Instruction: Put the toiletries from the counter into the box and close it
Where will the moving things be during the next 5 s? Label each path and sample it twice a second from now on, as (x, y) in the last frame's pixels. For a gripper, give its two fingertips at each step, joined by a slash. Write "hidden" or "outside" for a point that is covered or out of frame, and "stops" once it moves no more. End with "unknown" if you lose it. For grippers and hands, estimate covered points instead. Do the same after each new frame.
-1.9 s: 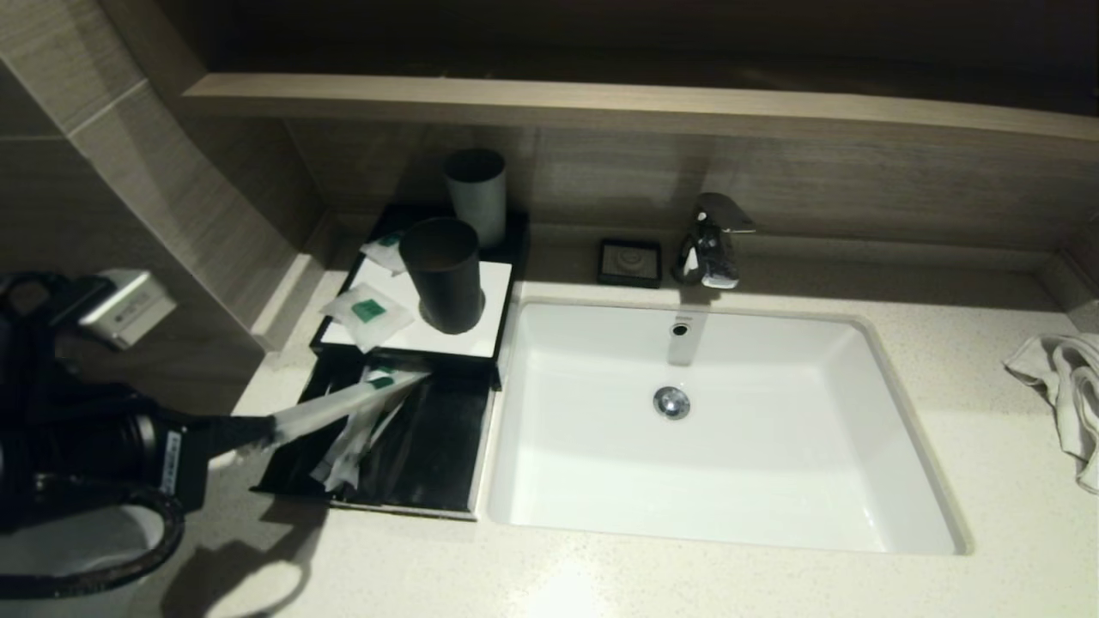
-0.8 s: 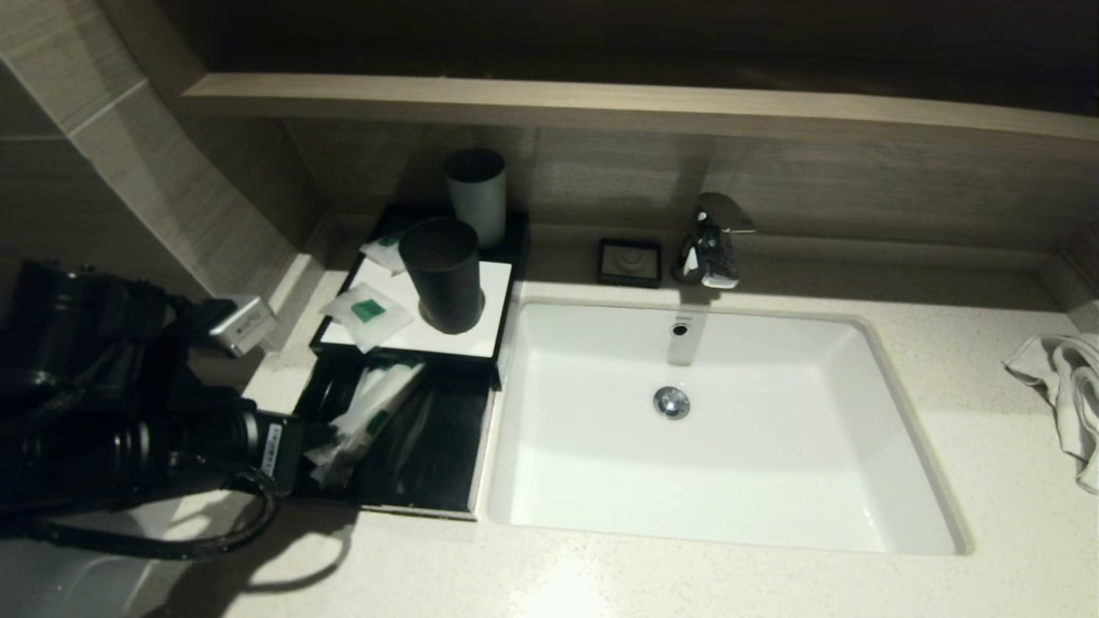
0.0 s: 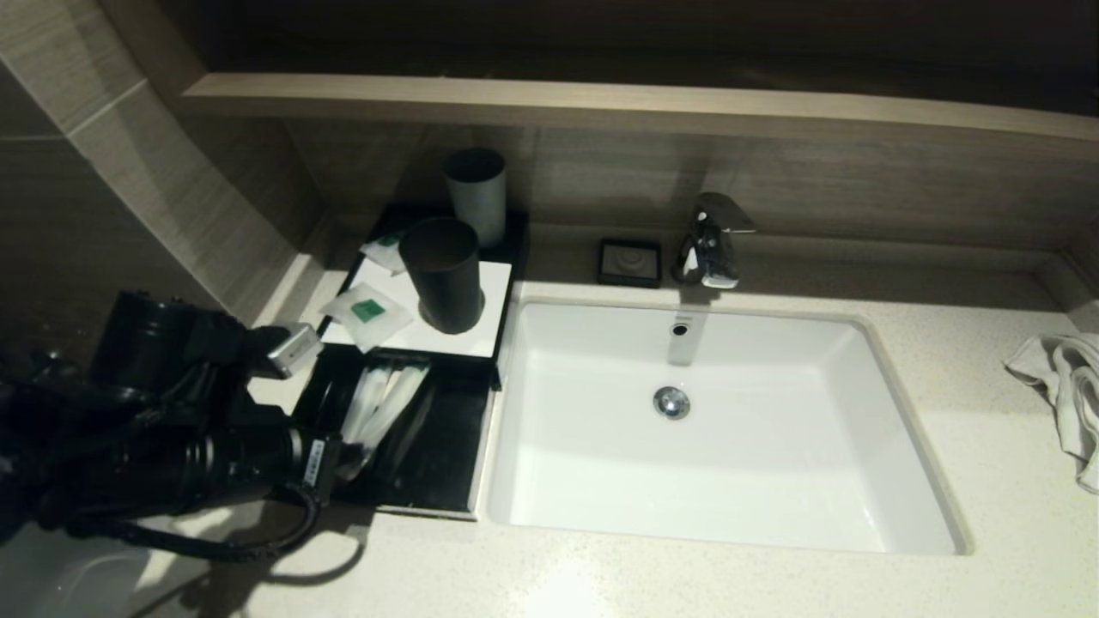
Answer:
robot's left gripper: (349, 450)/(351, 451) (359, 445)/(361, 445) (340, 421)/(384, 430) (307, 366)/(380, 374) (320, 331)/(323, 332) (325, 323)/(327, 323) (332, 313)/(335, 313) (334, 306)/(337, 306) (312, 302)/(362, 298) (305, 313)/(380, 308) (307, 316)/(389, 311)

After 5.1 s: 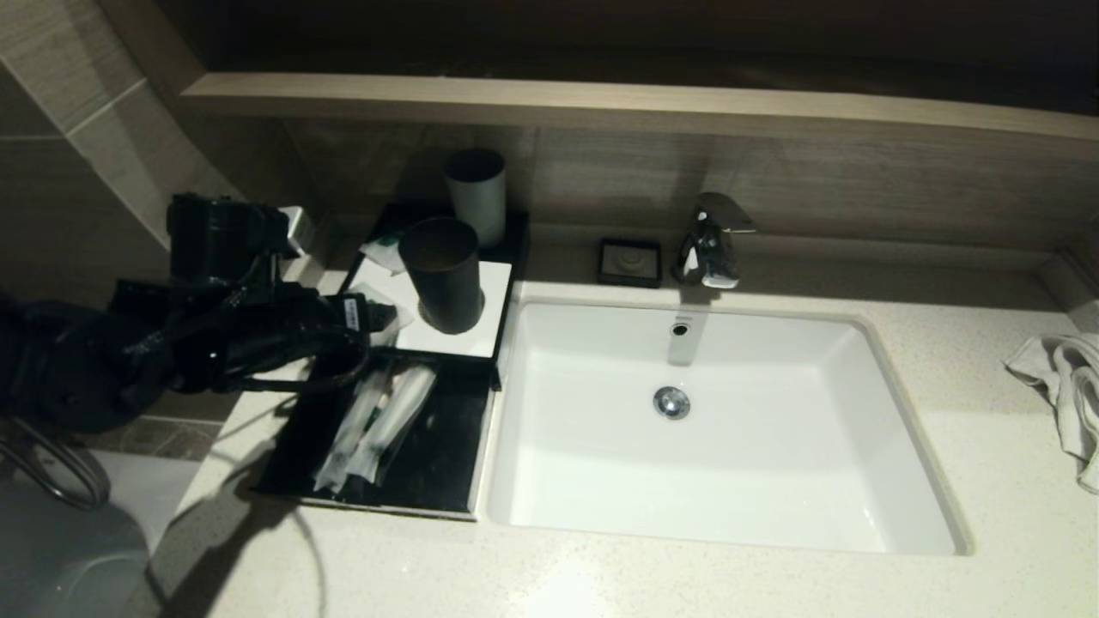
flat white sachet with green label: (368, 314) (366, 308) (365, 303) (363, 299) (343, 279) (371, 332) (397, 384) (414, 402) (427, 409) (428, 413) (418, 417)
robot's left gripper: (307, 316)/(390, 311) (306, 319)/(392, 314) (334, 317)/(363, 315) (345, 315)/(347, 315) (326, 293)/(328, 293) (345, 351)/(347, 351) (373, 404)/(375, 404) (394, 424)/(396, 424) (410, 429)/(412, 430) (406, 439)/(408, 440) (395, 443)/(397, 444)

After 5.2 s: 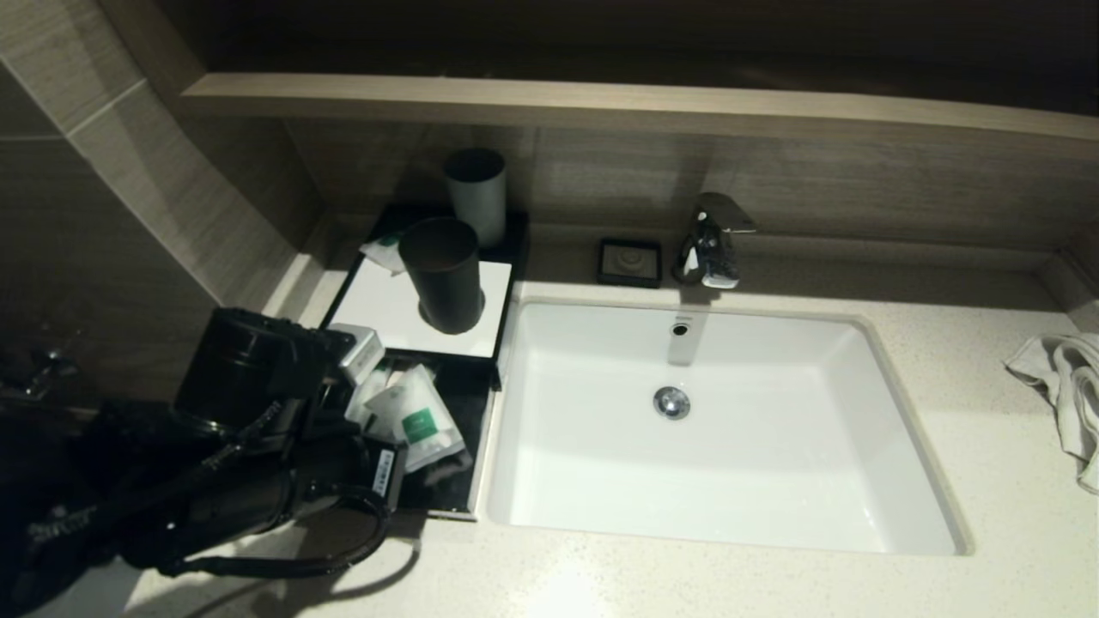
flat white sachet with green label: (414, 419) (423, 419) (431, 416) (435, 405) (445, 397) (451, 391) (454, 389) stops
robot's left gripper: (394, 445)/(396, 446) (403, 445)/(406, 445) (416, 439)/(418, 439) (416, 420)/(418, 420) (428, 405)/(430, 405) (437, 391)/(439, 391) (439, 383)/(441, 383) (413, 372)/(457, 379) (377, 360)/(450, 372) (351, 333)/(401, 338) (317, 293)/(319, 293)

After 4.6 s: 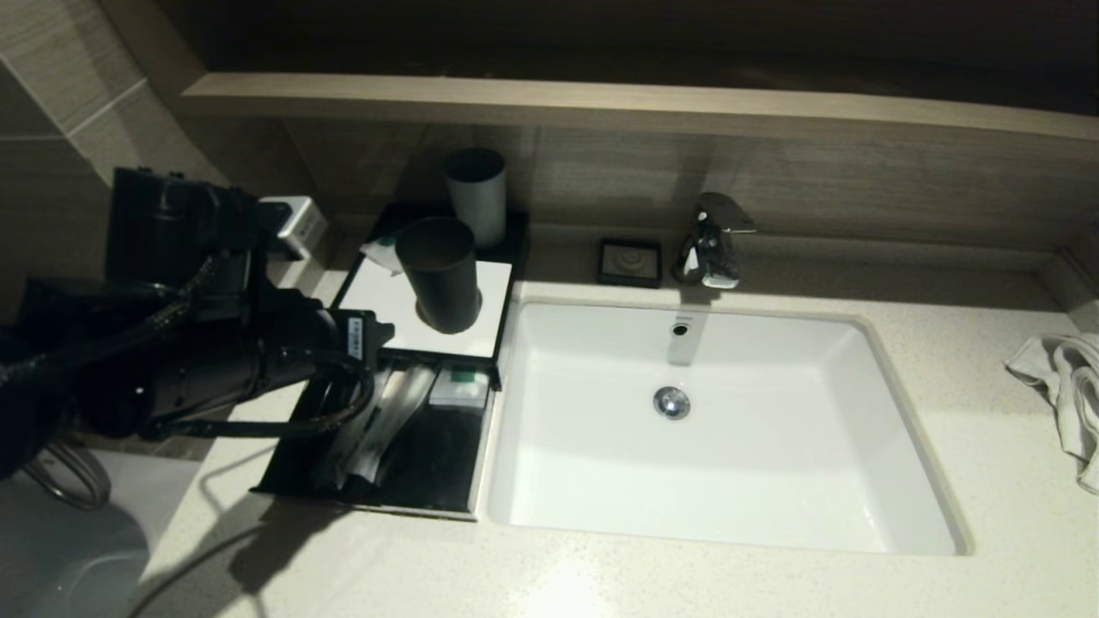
robot's left gripper: (343, 325)/(385, 328) (317, 288)/(319, 288) (334, 256)/(336, 256) (333, 243)/(335, 243) (348, 238)/(350, 237) (360, 239)/(362, 239) (360, 243)/(370, 239) (346, 259)/(391, 245) (341, 268)/(401, 259) (339, 257)/(405, 250) (339, 249)/(407, 248)

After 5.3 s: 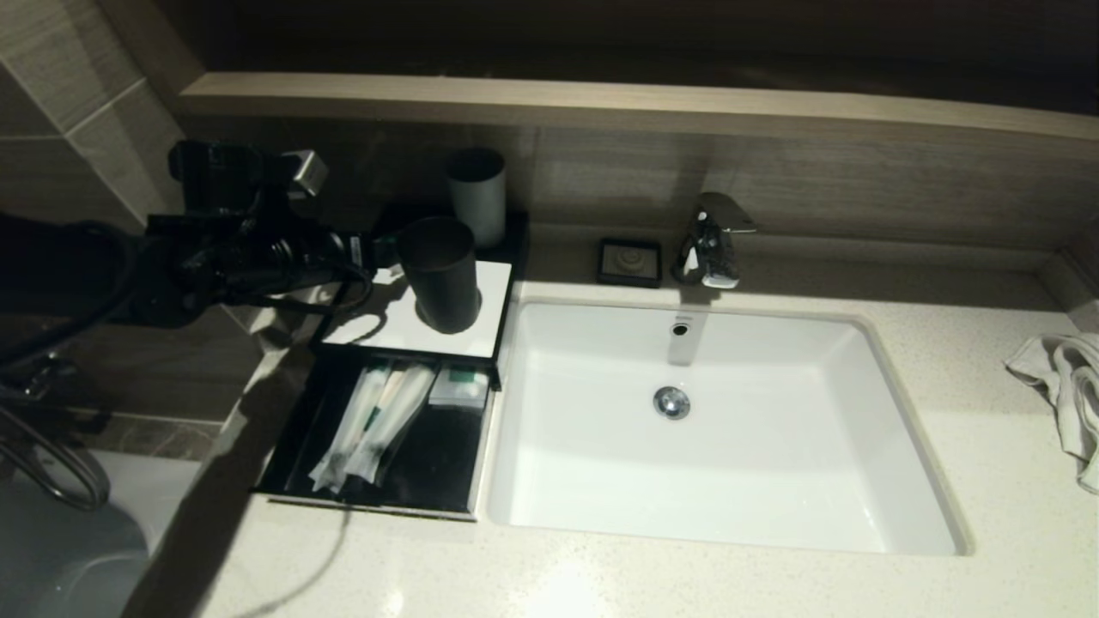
puffy white sachet with green label: (390, 251) (390, 251) (390, 251) (390, 250) (390, 249) (389, 248) (379, 238) (358, 232) (330, 257) (324, 311) (351, 373)
robot's left gripper: (339, 249)/(408, 249) (340, 247)/(409, 254) (343, 246)/(411, 254) (345, 244)/(412, 253) (352, 244)/(403, 250) (378, 248)/(379, 248) (373, 239)/(374, 239) (352, 230)/(354, 230) (318, 257)/(321, 258) (307, 323)/(309, 323) (333, 382)/(335, 383)

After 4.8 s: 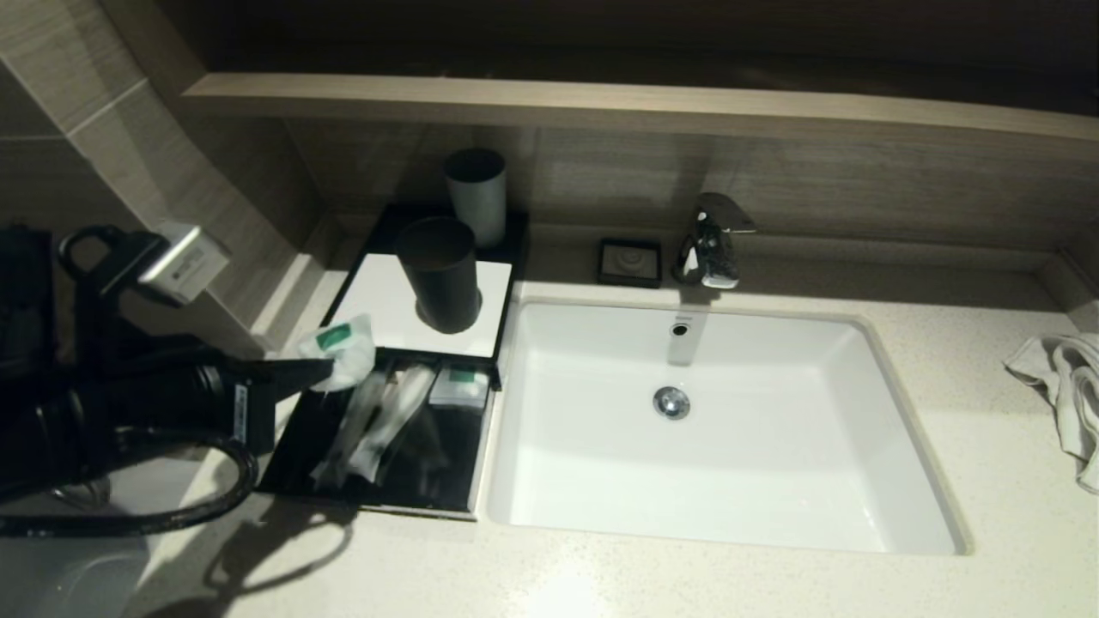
puffy white sachet with green label: (337, 354) (369, 399) (385, 427) (399, 434) (413, 440) (416, 445) (425, 445) stops
robot's left gripper: (321, 364)/(323, 365) (357, 412)/(358, 414) (373, 438)/(375, 439) (392, 449)/(393, 450) (402, 452)/(404, 453) (407, 454)/(409, 455) (400, 441)/(438, 465) (367, 398)/(434, 431) (311, 413)/(361, 425) (295, 463)/(297, 463) (275, 518)/(277, 519)

